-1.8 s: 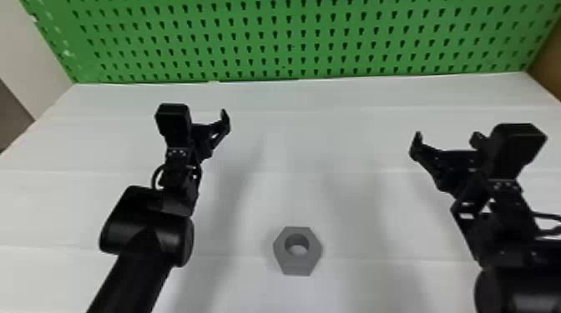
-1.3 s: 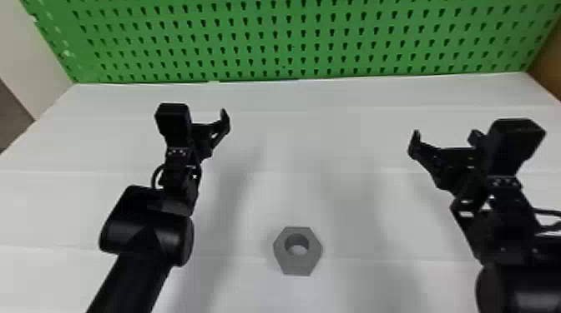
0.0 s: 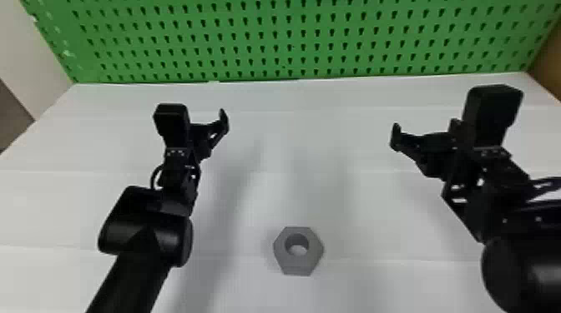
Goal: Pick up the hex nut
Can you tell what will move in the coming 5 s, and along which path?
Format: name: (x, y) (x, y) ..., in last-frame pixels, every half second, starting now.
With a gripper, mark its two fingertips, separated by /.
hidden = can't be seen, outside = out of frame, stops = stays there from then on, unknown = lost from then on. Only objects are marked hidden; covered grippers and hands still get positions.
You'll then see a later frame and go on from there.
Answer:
robot's left gripper: (176, 109)/(222, 110) (173, 107)/(219, 108) (172, 103)/(218, 105) (171, 98)/(217, 100) (172, 92)/(219, 95) (164, 79)/(212, 83) (166, 57)/(215, 62) (163, 45)/(213, 52) (166, 43)/(216, 51) (166, 38)/(217, 46) (164, 35)/(215, 42)
robot's right gripper: (394, 126)/(446, 121) (379, 130)/(429, 119) (350, 152)/(396, 138) (338, 171)/(382, 156) (327, 183)/(368, 166) (314, 191)/(353, 173) (310, 202)/(348, 186) (305, 203)/(343, 186) (299, 211)/(335, 192) (294, 220)/(328, 201) (294, 230)/(328, 211)

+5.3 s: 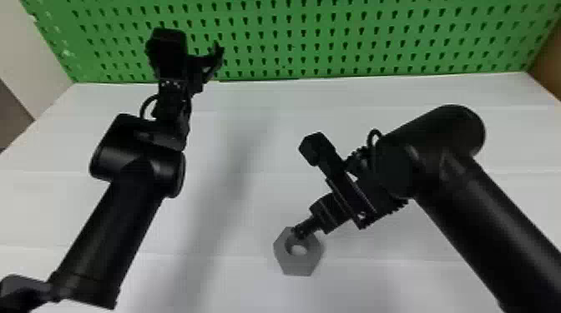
gray hex nut: (297, 251) (297, 251) (301, 248) (301, 247) (309, 220) (331, 178) (359, 141) (393, 120) (416, 114) (418, 117) (406, 122)
robot's left gripper: (164, 34)/(214, 41) (161, 32)/(212, 40) (162, 36)/(213, 43) (163, 38)/(213, 45) (164, 48)/(213, 54) (167, 68)/(215, 73) (168, 84)/(215, 87) (172, 94)/(218, 95) (179, 99)/(225, 100) (179, 107)/(225, 107) (179, 113)/(225, 112)
robot's right gripper: (293, 238)/(325, 218) (294, 246)/(323, 226) (303, 241)/(312, 235) (305, 239)/(311, 235) (313, 213)/(320, 210) (338, 173)/(345, 171) (366, 138)/(373, 137) (409, 113)/(418, 112) (434, 108)/(443, 108) (430, 122)/(440, 122) (416, 123)/(425, 122)

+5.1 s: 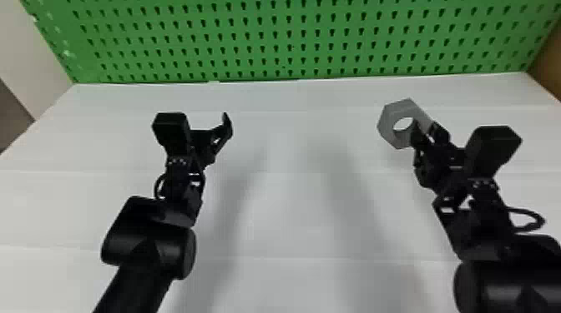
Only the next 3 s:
robot's left gripper: (180, 114)/(226, 114) (188, 113)/(233, 115) (190, 111)/(236, 113) stops

